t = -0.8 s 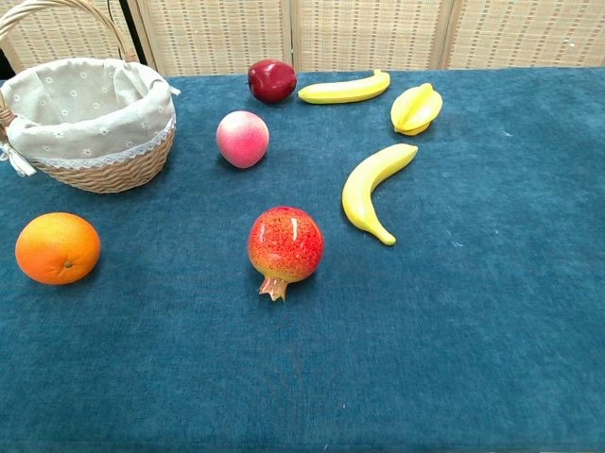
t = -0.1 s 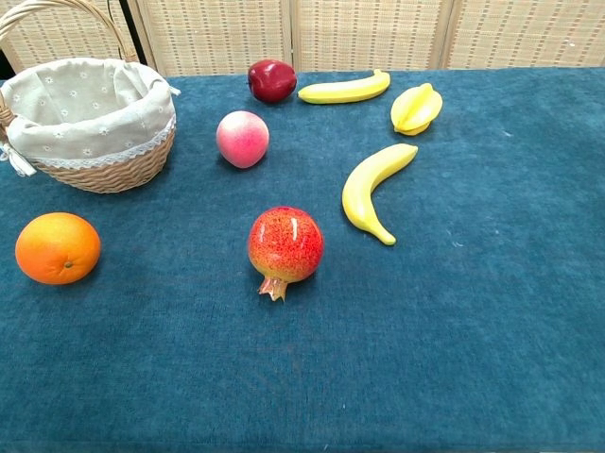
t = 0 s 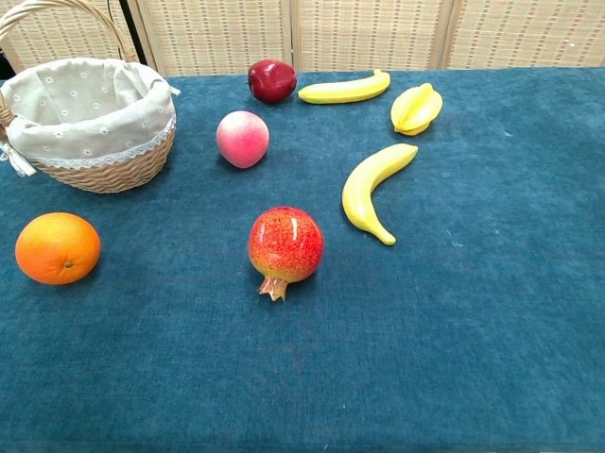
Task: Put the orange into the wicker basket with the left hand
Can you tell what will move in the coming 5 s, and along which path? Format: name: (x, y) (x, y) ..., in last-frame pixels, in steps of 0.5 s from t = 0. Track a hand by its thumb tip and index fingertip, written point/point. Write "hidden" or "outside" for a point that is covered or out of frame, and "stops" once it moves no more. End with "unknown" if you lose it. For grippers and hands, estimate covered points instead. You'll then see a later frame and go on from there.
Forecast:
orange: (58, 248) (58, 248) (58, 248) (58, 248) (58, 248) (43, 211) (16, 122) (29, 79) (29, 75) (52, 95) (90, 123)
left robot hand: outside outside (45, 295)/(99, 159) (44, 314)/(90, 189) (69, 293)/(99, 194) (64, 255)/(80, 176) (38, 170)/(48, 93) (52, 126)/(59, 52) (45, 119)/(56, 25) (37, 119)/(45, 5) (40, 121)/(38, 0)

